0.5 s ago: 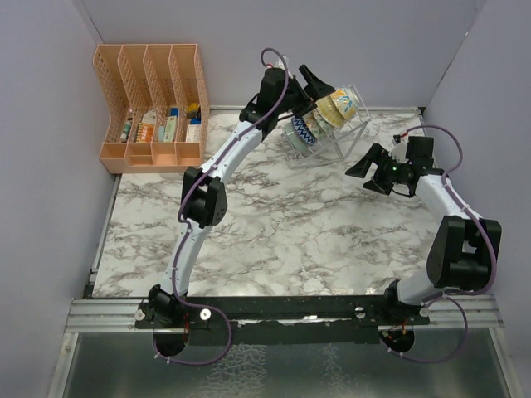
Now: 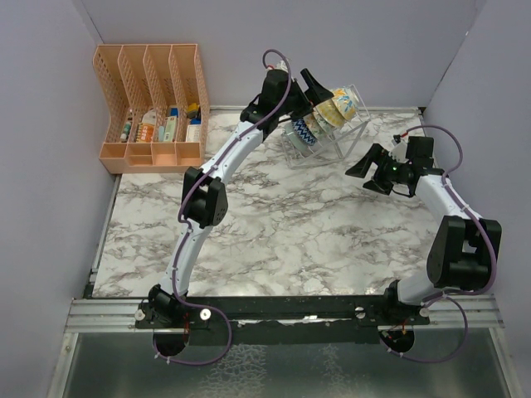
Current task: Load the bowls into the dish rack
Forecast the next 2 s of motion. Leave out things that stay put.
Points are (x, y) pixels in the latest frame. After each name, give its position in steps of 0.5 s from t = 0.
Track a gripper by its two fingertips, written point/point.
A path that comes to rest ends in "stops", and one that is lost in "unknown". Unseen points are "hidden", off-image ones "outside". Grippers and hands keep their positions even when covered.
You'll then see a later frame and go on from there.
robot's left gripper: (314, 109)/(332, 95) (315, 109)/(333, 95) (321, 107)/(338, 94) (320, 108)/(338, 96) (301, 119)/(323, 109)

